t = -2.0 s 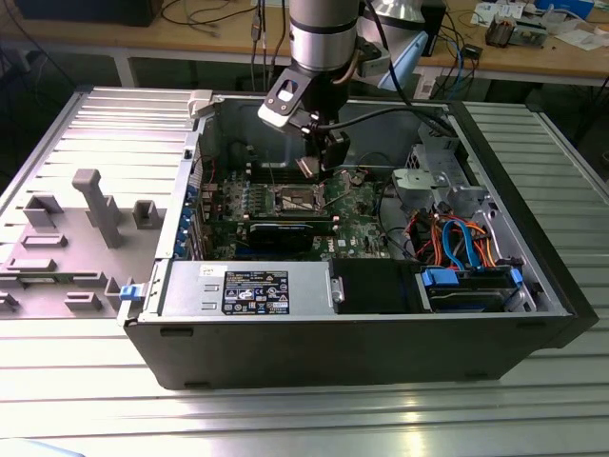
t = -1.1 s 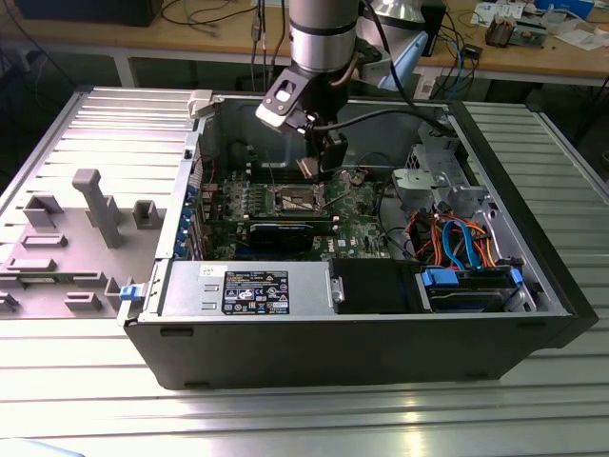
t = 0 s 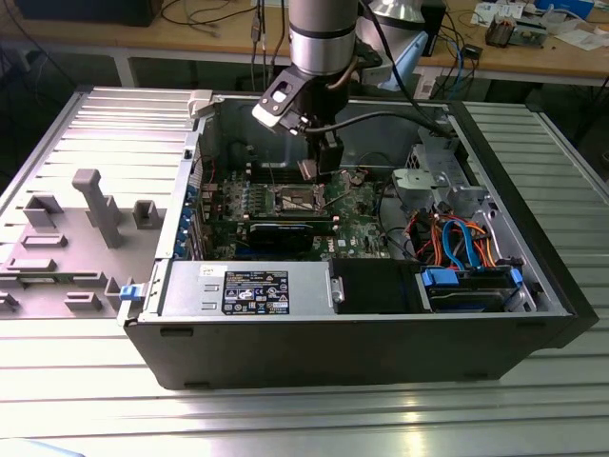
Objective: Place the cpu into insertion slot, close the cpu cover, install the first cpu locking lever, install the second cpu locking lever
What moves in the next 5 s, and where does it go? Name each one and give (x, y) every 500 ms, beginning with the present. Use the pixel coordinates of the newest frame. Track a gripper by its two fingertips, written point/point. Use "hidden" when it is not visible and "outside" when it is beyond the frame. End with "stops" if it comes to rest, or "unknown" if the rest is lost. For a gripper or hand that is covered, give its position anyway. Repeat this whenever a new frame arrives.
silver CPU chip: (314, 169) (314, 169) (314, 170) (315, 171) (314, 172) (311, 172) (309, 172) (307, 172) (304, 172) (301, 172) (298, 172)
gripper: (322, 181)/(315, 162) (322, 182)/(315, 163) (322, 182)/(316, 163) (321, 183)/(316, 164) (320, 184)/(316, 165) (319, 184)/(315, 165) (318, 185)/(315, 166) (311, 186)/(309, 167) (307, 186)/(305, 167) (305, 185)/(303, 167) (301, 185)/(299, 166)

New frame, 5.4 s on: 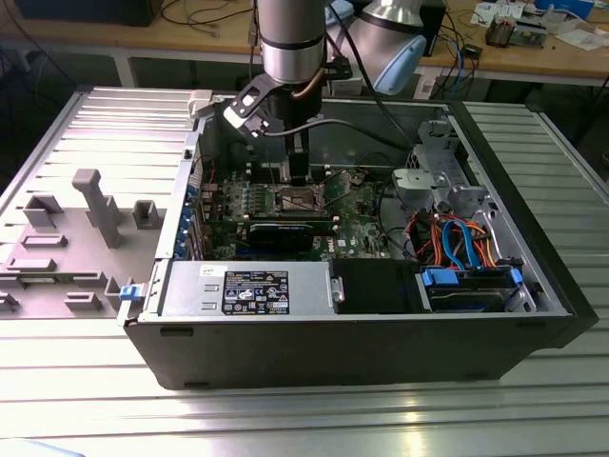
silver CPU chip: (296, 171) (294, 172) (295, 175) (295, 177) (296, 179) (296, 181) (296, 182) (297, 183) stops
gripper: (298, 185)/(296, 166) (297, 185)/(295, 167) (298, 188)/(296, 170) (299, 190)/(297, 172) (299, 193)/(297, 174) (299, 194)/(297, 176) (299, 196)/(297, 177) (299, 197)/(297, 178) stops

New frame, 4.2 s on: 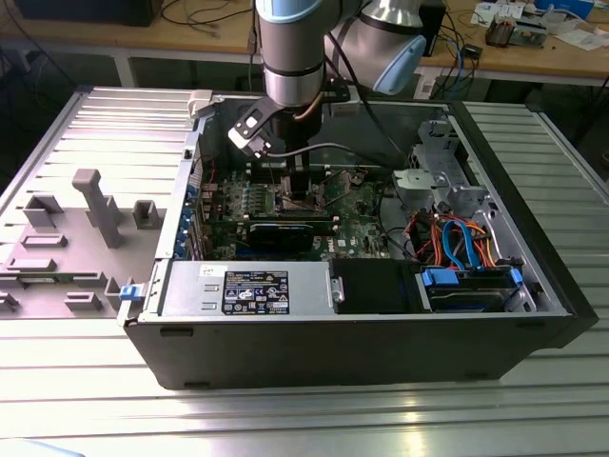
silver CPU chip: (297, 185) (297, 187) (297, 189) (298, 191) (298, 192) stops

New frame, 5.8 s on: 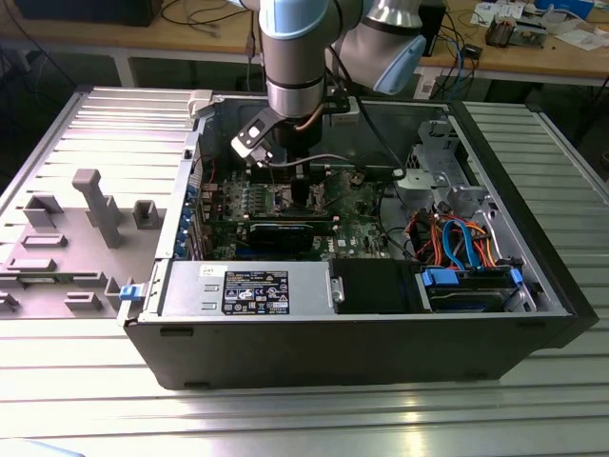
gripper: (300, 206)/(298, 185) (300, 204)/(299, 183) (302, 200)/(301, 189) (302, 194)/(302, 193) (303, 190)/(303, 190) (303, 188)/(303, 188) (300, 185)/(300, 185) stops

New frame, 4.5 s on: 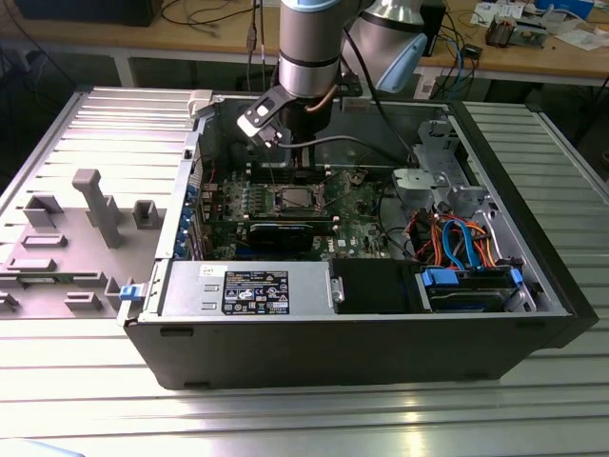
gripper: (300, 183)/(300, 183) (300, 182)/(300, 182) (300, 182)/(300, 182) (300, 182)/(300, 182) (303, 182)/(303, 182) (306, 180)/(306, 180) (312, 179)/(312, 179) (321, 180)/(321, 179) (327, 179)/(327, 178) (331, 175)/(331, 175) (340, 175)/(339, 175)

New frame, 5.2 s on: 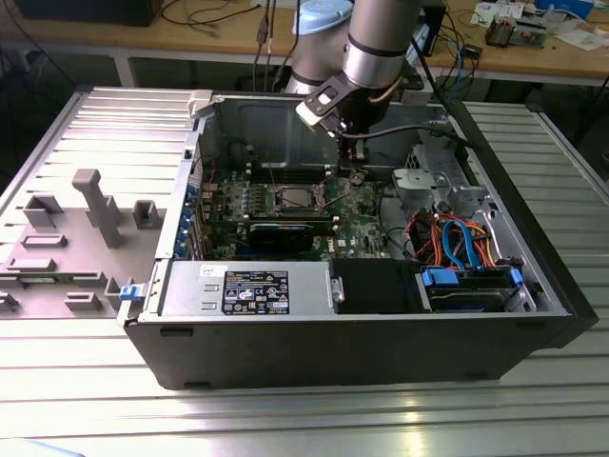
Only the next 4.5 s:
metal CPU socket cover: (334, 189) (334, 189) (334, 189) (334, 189) (334, 189) (332, 187) (328, 186) (323, 185) (310, 191) (299, 197)
gripper: (343, 175)/(343, 175) (350, 175)/(350, 175) (356, 175)/(356, 175) (361, 177)/(361, 177) (360, 181)/(360, 181) (353, 181)/(353, 181) (345, 181)/(345, 181) (335, 181)/(335, 181) (325, 180)/(325, 180) (316, 180)/(316, 180)

